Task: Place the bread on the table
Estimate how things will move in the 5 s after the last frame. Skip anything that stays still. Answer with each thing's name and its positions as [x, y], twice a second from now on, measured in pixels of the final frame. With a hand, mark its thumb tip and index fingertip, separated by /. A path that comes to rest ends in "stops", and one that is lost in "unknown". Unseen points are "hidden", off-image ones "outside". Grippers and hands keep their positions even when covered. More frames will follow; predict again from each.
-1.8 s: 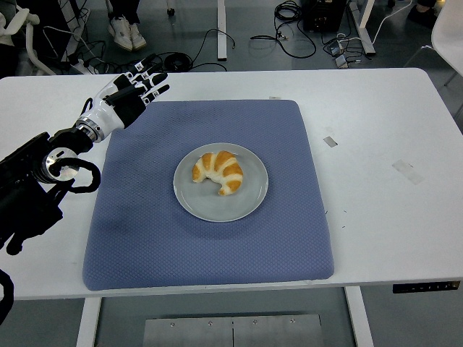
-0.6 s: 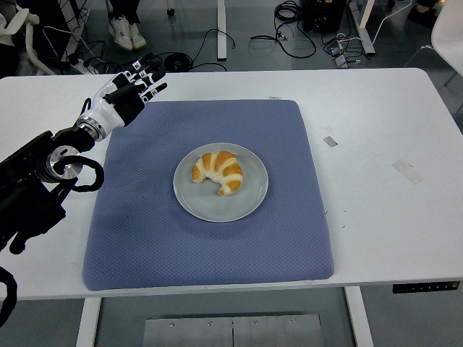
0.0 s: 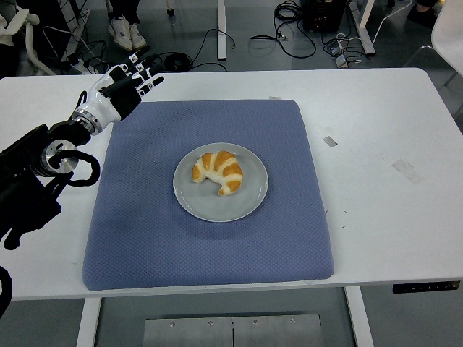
croissant bread: [218, 171] [218, 171] [218, 171] [218, 171] [218, 171] [218, 171] [218, 171] [218, 172] [219, 172] [216, 177] [206, 172]
black and white robot hand: [161, 67]/[149, 46] [161, 64]/[149, 43] [162, 65]/[151, 43] [167, 67]/[155, 41] [186, 87]/[175, 39] [207, 134]/[220, 75] [207, 173]/[234, 118] [203, 195]/[237, 145] [206, 192]/[237, 147] [210, 189]/[235, 160] [207, 174]/[225, 156]

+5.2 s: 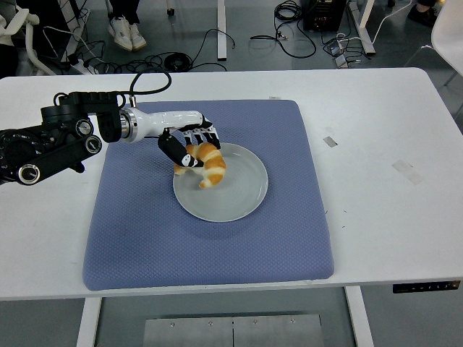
croissant bread: [202, 163] [168, 130] [151, 126] [143, 126] [142, 129] [142, 133] [145, 133] [145, 128] stops
black and white robot hand: [203, 164]/[220, 148] [170, 132]/[181, 113] [152, 127]/[161, 108] [145, 127]/[152, 108] [144, 130]/[151, 112] [143, 134]/[150, 116] [147, 138]/[152, 112] [147, 129]/[145, 79] [147, 88]/[132, 36] [149, 69]/[129, 12] [135, 41]/[111, 1]

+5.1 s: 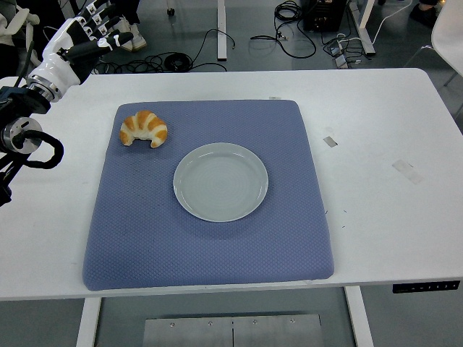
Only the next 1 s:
black and white robot hand: [132, 35]/[108, 0] [84, 19]/[58, 0] [88, 17]/[63, 0]

